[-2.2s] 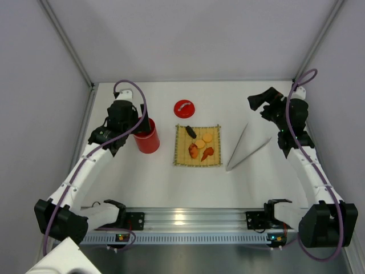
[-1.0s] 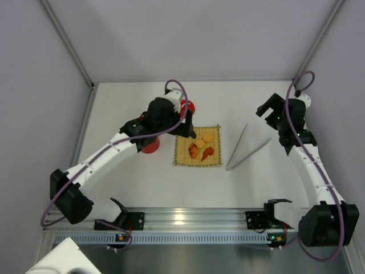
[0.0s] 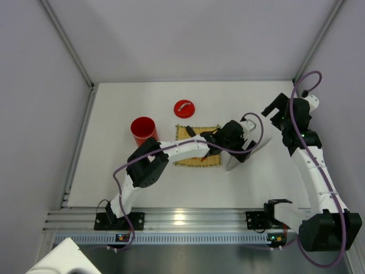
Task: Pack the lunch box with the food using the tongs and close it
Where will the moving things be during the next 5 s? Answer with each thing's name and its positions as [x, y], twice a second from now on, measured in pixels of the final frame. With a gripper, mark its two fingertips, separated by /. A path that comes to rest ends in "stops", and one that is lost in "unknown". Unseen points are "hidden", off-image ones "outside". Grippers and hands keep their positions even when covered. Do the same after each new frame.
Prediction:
metal tongs: [245, 150] [245, 150] [245, 150] [244, 149] [241, 146] [236, 140] [218, 137] [195, 139] [187, 140] [186, 143] [186, 143]
robot's left gripper: [234, 145]/[248, 156] [232, 147]/[246, 159] [234, 148]/[248, 159] [236, 149]/[245, 156] [234, 148]/[242, 154] [234, 137]/[243, 143] [214, 130]/[225, 137] [186, 139]/[197, 144] [180, 140]/[192, 143] [178, 144]/[189, 148] [180, 146]/[191, 149]

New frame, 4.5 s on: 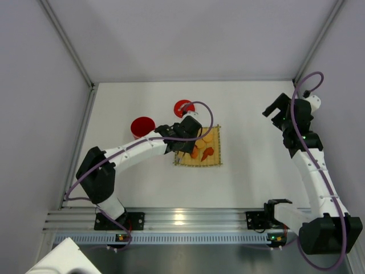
metal tongs: [186, 143] [186, 143] [185, 141] [184, 139] [169, 134] [154, 132] [145, 138] [145, 139] [157, 135] [173, 140] [181, 152]
robot's left gripper: [178, 145]/[189, 148] [180, 146]/[191, 149] [182, 147]/[189, 149] [182, 142]/[188, 143] [169, 131]/[175, 133] [148, 133]/[156, 134] [139, 140]/[146, 140] [134, 141]/[144, 142] [141, 135]/[152, 136] [168, 139]/[179, 142] [175, 156]/[186, 160]
robot's right gripper: [268, 108]/[286, 121] [267, 109]/[285, 122] [267, 109]/[284, 122] [266, 109]/[284, 122] [266, 109]/[283, 122] [262, 110]/[280, 122] [260, 111]/[277, 123] stops

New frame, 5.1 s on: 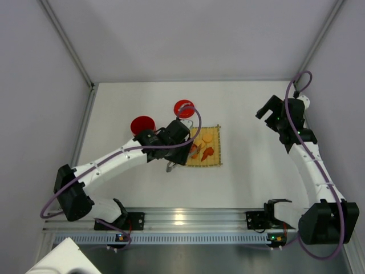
metal tongs: [182, 154] [184, 157] [184, 158] [181, 154] [177, 148] [163, 139] [151, 135] [142, 136] [147, 137] [180, 142] [194, 151]
orange chicken wing: [193, 151] [193, 151] [192, 150] [189, 143] [186, 137] [171, 121] hidden hidden hidden hidden hidden
robot's left gripper: [175, 157]/[186, 161] [177, 160]/[188, 164] [178, 161]/[186, 163] [176, 157]/[183, 159] [173, 149]/[179, 152] [161, 140]/[168, 142] [140, 137]/[149, 138] [133, 139]/[144, 140] [137, 138]/[149, 139] [175, 140]/[186, 143] [189, 158]/[198, 163]

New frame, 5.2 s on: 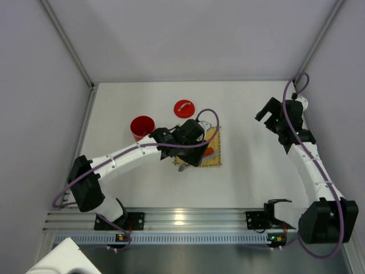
metal tongs: [197, 156] [197, 157] [197, 157] [195, 156] [189, 149] [171, 138] [148, 133] [141, 135] [142, 133] [154, 130] [177, 137]
red-brown chicken drumstick: [208, 153] [207, 152] [207, 152] [205, 150] [199, 140] [181, 123] [160, 113] hidden hidden hidden hidden
robot's left gripper: [191, 159]/[200, 164] [190, 158]/[199, 163] [191, 159]/[199, 164] [191, 159]/[198, 163] [187, 152]/[194, 155] [168, 139]/[175, 142] [141, 133]/[149, 134] [135, 138]/[144, 138] [133, 138]/[145, 139] [146, 129]/[157, 131] [177, 144]/[188, 148]

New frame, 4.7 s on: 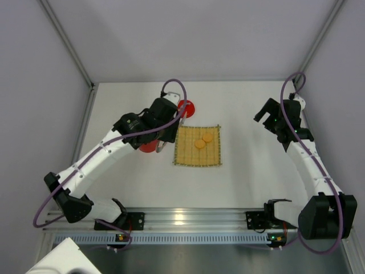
metal tongs: [169, 131] [183, 142] [191, 149] [192, 150] [191, 150] [186, 146] [166, 132] [148, 130] [141, 134] [141, 135] [163, 130]
round orange cracker: [200, 144] [200, 144] [200, 144] [200, 144] [199, 143] [195, 137] hidden hidden hidden hidden hidden
robot's left gripper: [163, 132]/[174, 135] [182, 149]/[192, 153] [185, 150]/[195, 154] [185, 150]/[195, 155] [186, 152]/[193, 155] [180, 148]/[187, 152] [161, 135]/[169, 137] [142, 133]/[152, 135] [135, 136]/[145, 137] [134, 137]/[146, 139] [151, 128]/[162, 130]

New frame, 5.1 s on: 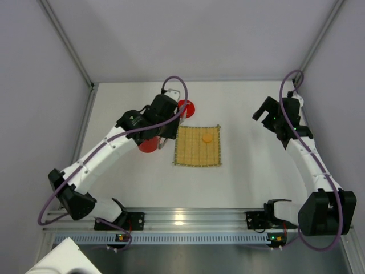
metal tongs: [171, 128] [190, 136] [198, 143] [198, 144] [195, 141] [184, 135] [162, 132] [143, 131] [140, 134] [148, 126] [207, 107]
round orange cracker: [208, 138] [208, 138] [208, 138] [207, 137] [204, 133] [193, 125] hidden hidden hidden hidden hidden
robot's left gripper: [164, 129]/[175, 132] [190, 139]/[199, 142] [192, 145]/[202, 148] [194, 147]/[200, 150] [190, 144]/[197, 146] [180, 137]/[187, 139] [153, 131]/[162, 133] [136, 135]/[146, 136] [133, 138]/[145, 140] [140, 128]/[151, 130] [205, 110]/[214, 113]
robot's right gripper: [255, 114]/[272, 125] [256, 113]/[273, 124] [256, 113]/[273, 124] [256, 113]/[273, 124] [256, 113]/[273, 124] [256, 113]/[273, 124] [256, 113]/[273, 124] [255, 113]/[272, 124] [255, 114]/[272, 124] [255, 114]/[272, 124] [271, 102]/[289, 114]

